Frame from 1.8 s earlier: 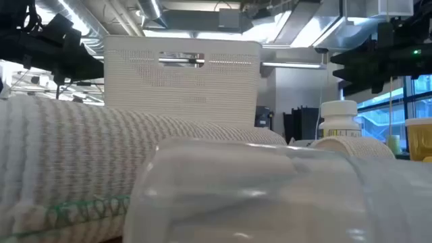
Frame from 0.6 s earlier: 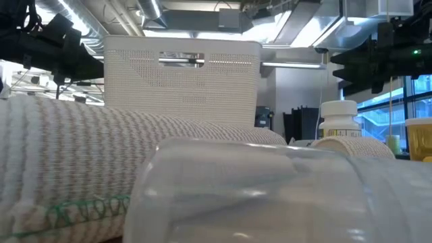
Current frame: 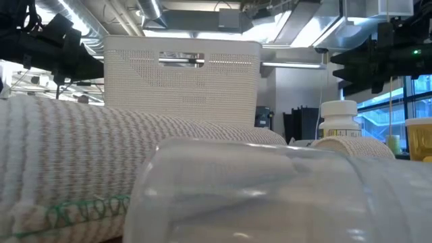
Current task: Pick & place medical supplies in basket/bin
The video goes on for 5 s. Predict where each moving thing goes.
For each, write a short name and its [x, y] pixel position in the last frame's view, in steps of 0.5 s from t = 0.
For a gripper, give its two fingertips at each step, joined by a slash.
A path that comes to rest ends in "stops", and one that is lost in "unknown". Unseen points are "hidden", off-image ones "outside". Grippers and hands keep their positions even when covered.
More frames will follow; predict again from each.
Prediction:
robot's left gripper: [111, 76]/[114, 73] [111, 76]/[114, 73] [111, 76]/[114, 73] [111, 76]/[114, 73] [111, 74]/[114, 71] [111, 74]/[113, 72] [111, 74]/[113, 71] [106, 45]/[112, 32] [127, 14]/[129, 2] outside outside
robot's right gripper: [333, 54]/[335, 67] [333, 54]/[335, 67] [333, 54]/[335, 67] [333, 54]/[335, 67] [333, 50]/[335, 68] [337, 34]/[339, 54] [338, 35]/[341, 54] [339, 39]/[344, 58] [340, 41]/[346, 60] [335, 46]/[338, 63] [338, 36]/[332, 56]

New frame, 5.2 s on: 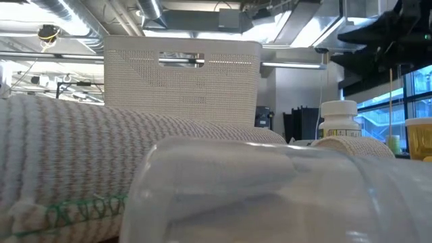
small white gauze roll: [311, 151] [311, 151] [311, 151] [311, 151] [308, 120] [276, 59] [207, 26] hidden hidden hidden hidden
robot's left gripper: outside outside outside outside [96, 18]/[100, 4] [94, 34]/[96, 19] [92, 36]/[94, 21] stops
robot's right gripper: [339, 28]/[332, 49] [339, 67]/[336, 78] [342, 126]/[334, 123] [341, 156]/[336, 152] [326, 127]/[325, 127] [259, 15]/[263, 19] [200, 34]/[203, 37] [200, 114]/[202, 114] [210, 146]/[211, 144] [212, 147]/[213, 145] [194, 106]/[199, 106]

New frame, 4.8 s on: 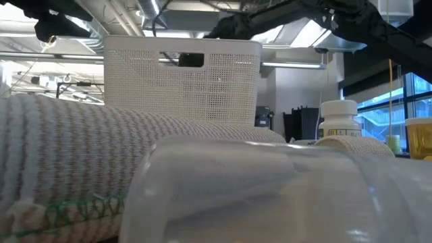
large elastic bandage roll with green stitching: [125, 169] [125, 169] [125, 169] [125, 169] [125, 169] [121, 168] [171, 67] hidden [191, 28] hidden hidden
robot's right gripper: [207, 128]/[209, 127] [188, 88]/[193, 90] [186, 49]/[191, 56] outside outside [244, 166]/[179, 156] [230, 105]/[214, 108] outside [194, 35]/[197, 36] [204, 111]/[204, 108] [208, 128]/[208, 124]

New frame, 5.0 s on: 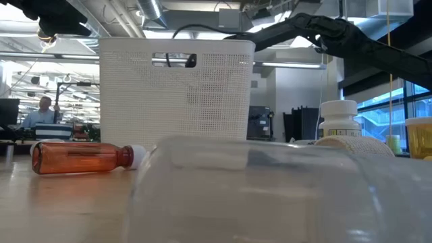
small beige bandage roll: [352, 163] [352, 163] [352, 163] [352, 163] [352, 163] [352, 163] [352, 163] [352, 163] [352, 163] [340, 146] [323, 122]
robot's right gripper: [208, 128]/[208, 124] [208, 130]/[207, 123] [210, 129]/[211, 122] [192, 86]/[195, 80] outside/[175, 6] outside outside outside [392, 126]/[330, 124] [357, 163]/[325, 159] [249, 2]/[242, 15]

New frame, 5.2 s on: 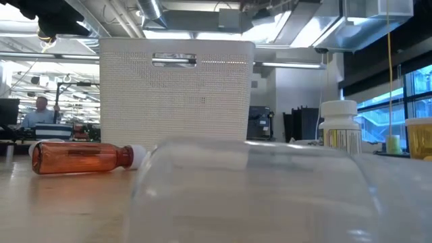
small beige bandage roll: hidden [190, 28] [179, 61] hidden hidden hidden hidden hidden hidden hidden hidden
robot's right gripper: outside [181, 15]/[183, 20] [177, 76]/[178, 82] [204, 126]/[203, 129] [212, 133]/[212, 132] [212, 133]/[213, 134] [215, 133]/[216, 134] [206, 110]/[210, 113] [201, 48]/[206, 59] outside/[228, 1] outside

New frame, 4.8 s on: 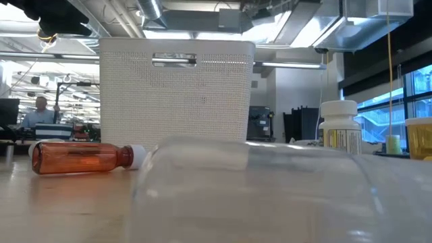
white pill bottle with yellow label: [340, 135] [340, 135] [340, 135] [340, 135] [338, 132] [335, 126] hidden hidden hidden hidden hidden
robot's right gripper: outside outside [343, 53]/[340, 71] [334, 91]/[333, 103] [339, 109]/[337, 116] [312, 70]/[312, 82] outside [186, 27]/[191, 35] [185, 100]/[190, 102] [190, 121]/[195, 123] [183, 118]/[192, 120]

